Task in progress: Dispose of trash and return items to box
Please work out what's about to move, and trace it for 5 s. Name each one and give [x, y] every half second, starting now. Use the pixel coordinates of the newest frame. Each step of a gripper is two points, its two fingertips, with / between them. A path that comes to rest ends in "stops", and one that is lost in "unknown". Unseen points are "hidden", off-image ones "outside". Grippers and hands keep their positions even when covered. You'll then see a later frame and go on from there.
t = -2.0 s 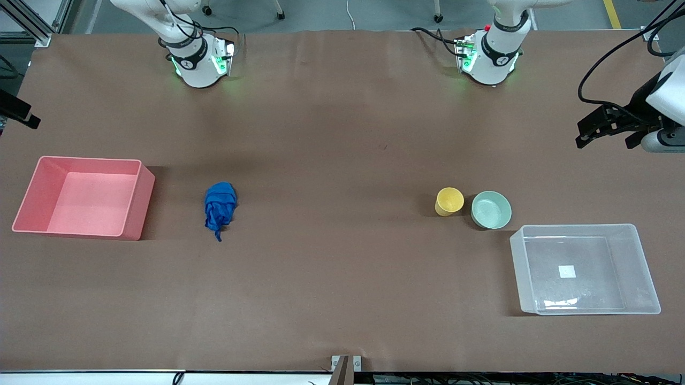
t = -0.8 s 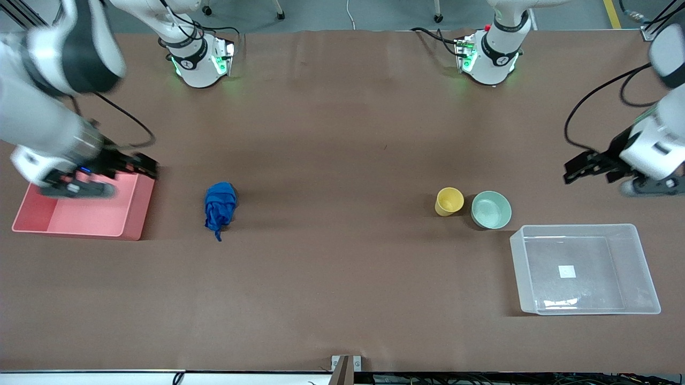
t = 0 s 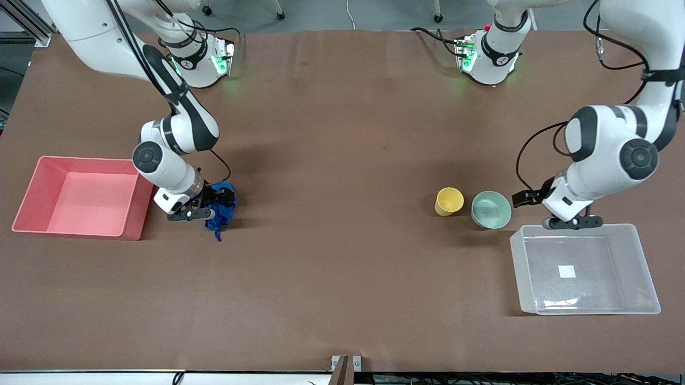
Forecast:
crumpled blue cloth: [221, 207] [219, 207] [210, 204] [167, 200] [122, 196] [94, 194] [107, 200] stops
green bowl: [491, 210] [491, 210] [491, 210] [511, 218] [531, 227] [550, 239] [562, 260] [557, 269] [550, 271] stops
robot's left gripper: [516, 205]/[545, 204] [499, 208]/[525, 207] [498, 212]/[511, 211] [502, 215]/[503, 215] [533, 219]/[534, 219] [577, 248]/[578, 248] [582, 267]/[583, 267] [573, 275]/[575, 275] [564, 272]/[569, 273] [569, 270]/[591, 273] [577, 228]/[613, 233]
robot's right gripper: [203, 206]/[229, 203] [207, 208]/[224, 206] [206, 206]/[211, 206] [123, 176]/[129, 176] [58, 180]/[64, 180] [93, 199]/[98, 199] [79, 195]/[106, 194] [34, 169]/[69, 173] outside/[34, 126] outside/[34, 126] outside/[40, 127]

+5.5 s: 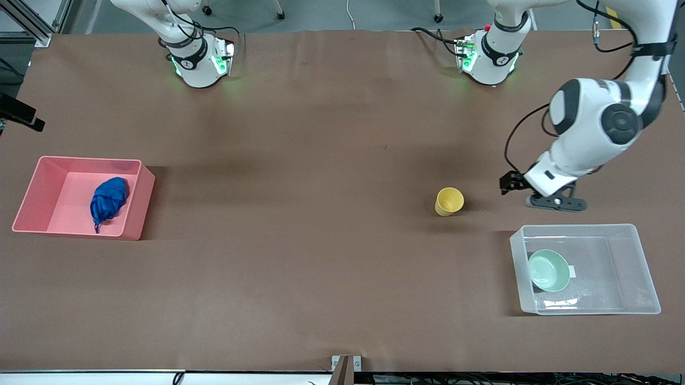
yellow cup: [449, 201] [449, 201] [449, 201] [449, 201] [474, 216] [538, 241] [569, 265] [565, 264] [557, 263] stops
robot's left gripper: [504, 193]/[534, 196] [467, 193]/[494, 196] [447, 196]/[471, 199] [454, 201]/[460, 203] [482, 217]/[483, 217] [556, 245]/[557, 245] [581, 269]/[582, 269] [576, 267]/[578, 267] [562, 264]/[576, 266] [588, 264]/[628, 269] [625, 210]/[676, 215]

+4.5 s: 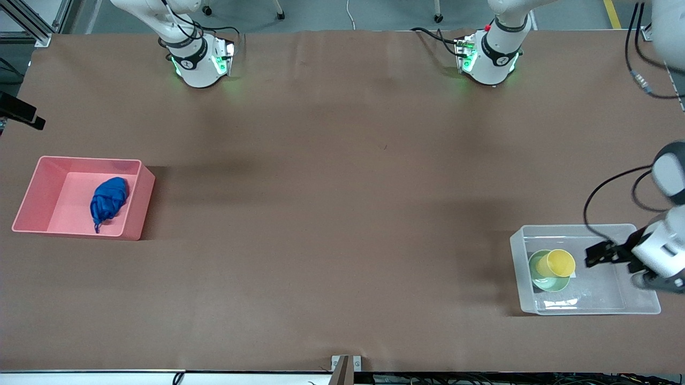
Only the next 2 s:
robot's left gripper: [588, 264]/[627, 269] [625, 210]/[676, 216] [621, 162]/[675, 168] [620, 125]/[672, 129] [604, 135]/[653, 137]

